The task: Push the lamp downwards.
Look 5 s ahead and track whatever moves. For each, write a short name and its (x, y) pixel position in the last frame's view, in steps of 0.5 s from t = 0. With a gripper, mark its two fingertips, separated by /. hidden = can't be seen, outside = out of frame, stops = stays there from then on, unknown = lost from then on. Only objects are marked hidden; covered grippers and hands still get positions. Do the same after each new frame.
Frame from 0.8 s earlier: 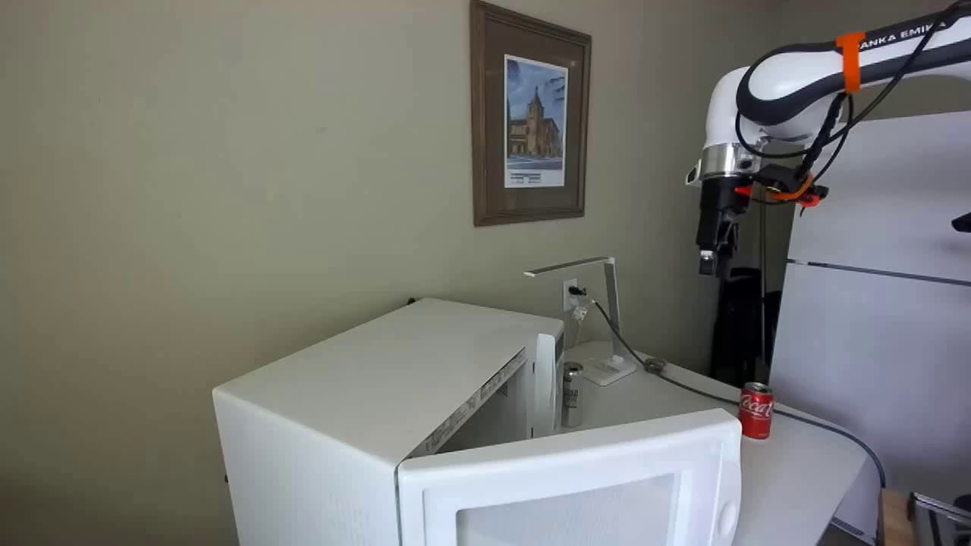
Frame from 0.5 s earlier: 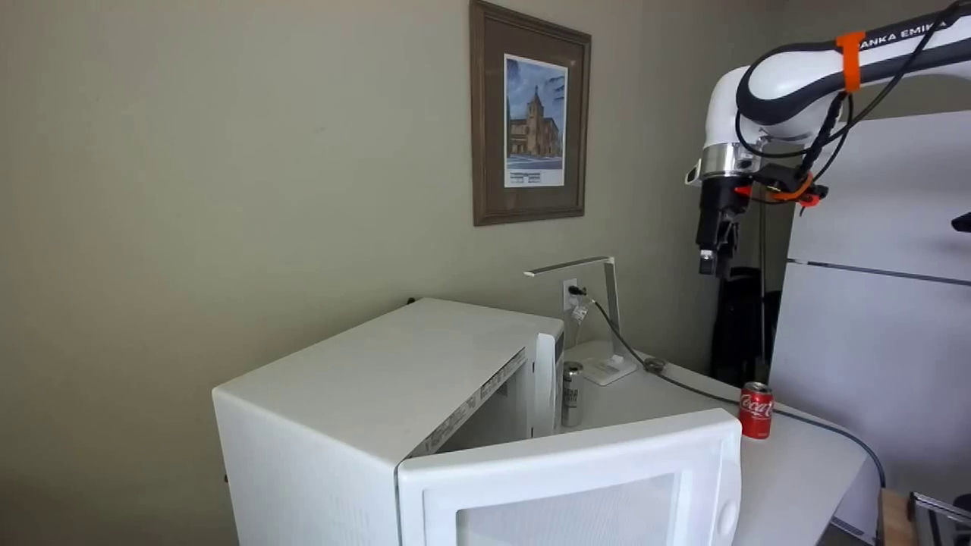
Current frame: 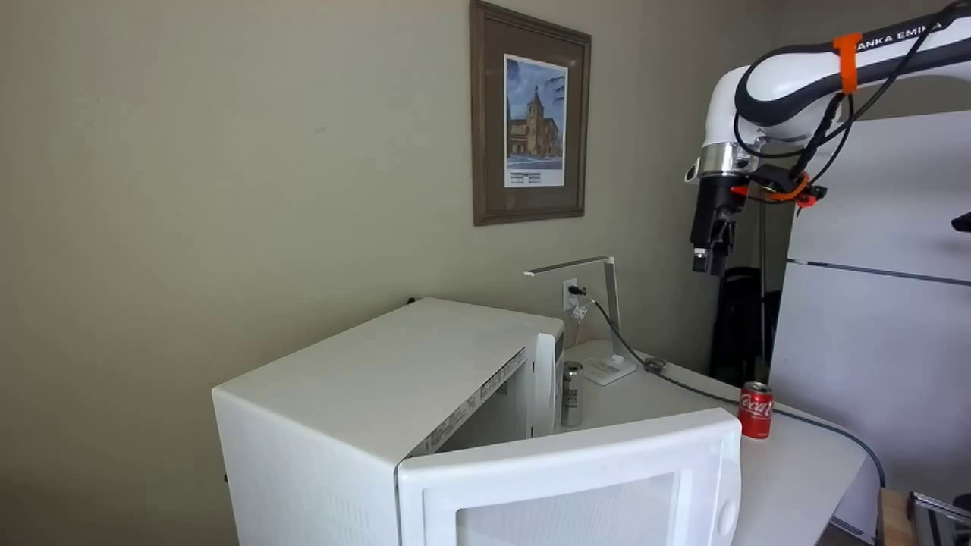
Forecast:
gripper: (717, 278)/(701, 275) (671, 251)/(649, 248) (628, 231)/(608, 235) (582, 235)/(574, 236) (564, 236)/(564, 236) (564, 239)/(564, 239) (552, 252)/(552, 252) (545, 261)/(545, 261) (545, 271)/(545, 271) (553, 284)/(553, 284) (566, 293)/(566, 293)

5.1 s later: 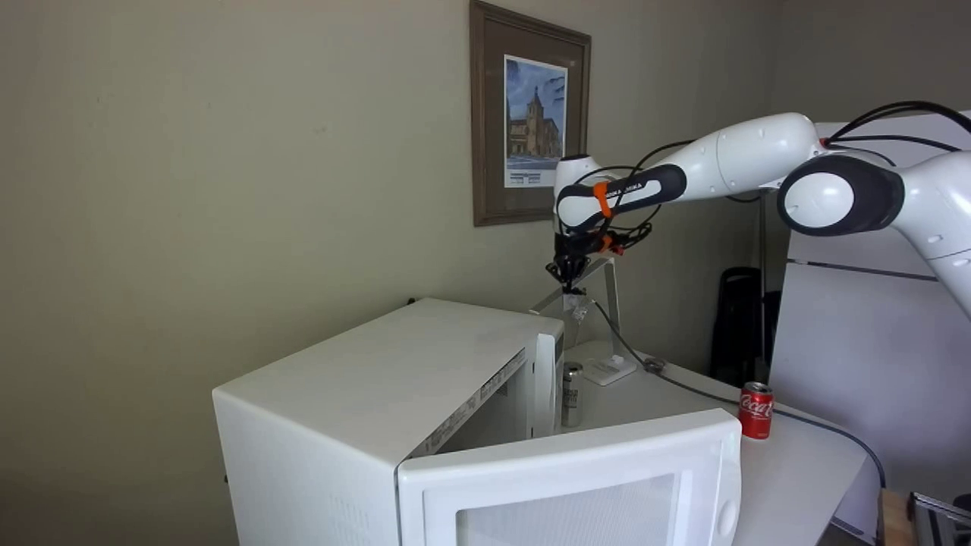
gripper: (568, 294)/(567, 294) (579, 296)/(578, 296) (591, 300)/(591, 300) (600, 300)/(600, 300) (581, 285)/(581, 285) (568, 288)/(568, 288) (576, 295)/(575, 295) (594, 303)/(594, 303) (602, 306)/(601, 306) (599, 294)/(599, 294) (621, 261)/(612, 264)

